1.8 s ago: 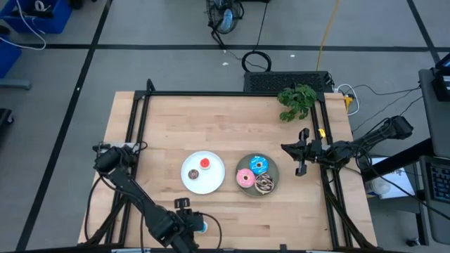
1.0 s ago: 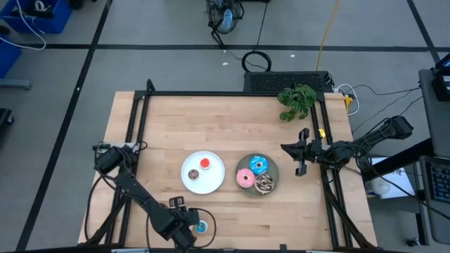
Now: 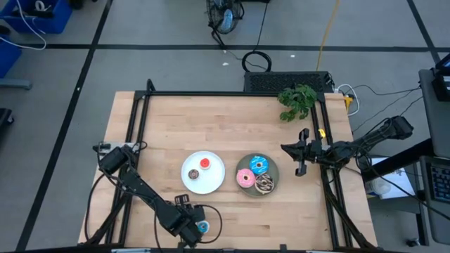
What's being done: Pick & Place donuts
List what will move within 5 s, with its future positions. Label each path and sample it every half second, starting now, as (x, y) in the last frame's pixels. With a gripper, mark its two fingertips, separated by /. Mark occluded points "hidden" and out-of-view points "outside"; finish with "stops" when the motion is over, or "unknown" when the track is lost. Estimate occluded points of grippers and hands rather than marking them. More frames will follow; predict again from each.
robot's left gripper: (189, 214)/(191, 223) (191, 221)/(191, 222) (189, 210)/(189, 211) (190, 184)/(190, 184) (195, 179)/(195, 180) (206, 176)/(206, 176) (205, 179)/(205, 179) (205, 176)/(206, 183) (206, 172)/(206, 180) (206, 179)/(207, 182) (207, 174)/(207, 189)

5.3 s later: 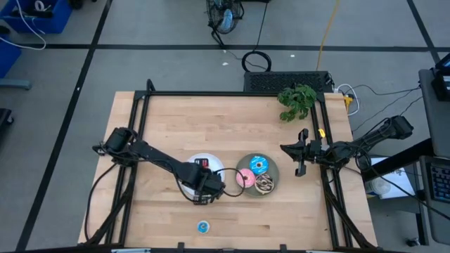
robot's left gripper: (207, 177)/(207, 186) (209, 181)/(209, 185) (206, 172)/(209, 184) (203, 168)/(208, 180) (201, 169)/(206, 180) (201, 168)/(206, 179) (200, 163)/(206, 175) (201, 172)/(206, 186) (202, 179)/(206, 192) (205, 190)/(208, 204) (204, 208)/(205, 222)
robot's right gripper: (281, 147)/(281, 147) (281, 147)/(281, 147) (278, 152)/(278, 152) (253, 174)/(253, 174) (227, 183)/(227, 183) (226, 184)/(226, 184) (256, 178)/(256, 178) (276, 166)/(276, 166) (279, 173)/(279, 173) (280, 174)/(280, 174) (281, 169)/(281, 169)

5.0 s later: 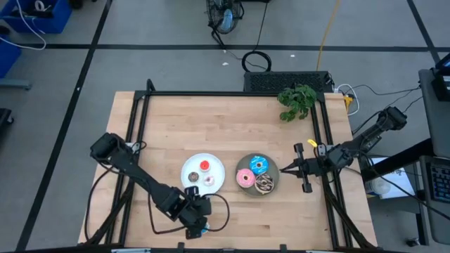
robot's left gripper: (204, 208)/(205, 222) (211, 219)/(211, 234) (208, 216)/(207, 231) (206, 215)/(205, 230) (205, 215)/(204, 229) (204, 222)/(204, 228) (205, 223)/(205, 224) (198, 172)/(198, 172) (212, 166)/(212, 167) (218, 169)/(219, 170) (219, 168)/(219, 170)

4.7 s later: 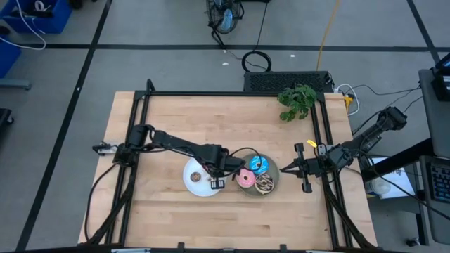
robot's left gripper: (218, 168)/(219, 170) (217, 169)/(217, 172) (218, 164)/(218, 176) (213, 171)/(213, 179) (208, 183)/(208, 183) (202, 182)/(202, 182) (205, 183)/(205, 183) (200, 181)/(200, 181) (203, 182)/(203, 182) (200, 178)/(200, 178) (202, 172)/(202, 172)

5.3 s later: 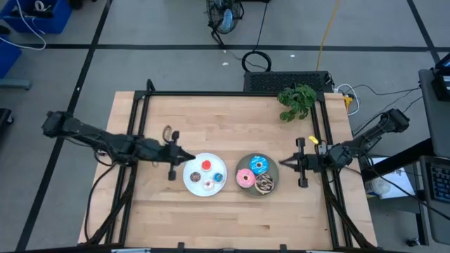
robot's left gripper: (197, 157)/(197, 157) (183, 147)/(183, 147) stops
robot's right gripper: (280, 163)/(280, 163) (285, 152)/(285, 152) (279, 151)/(279, 151) stops

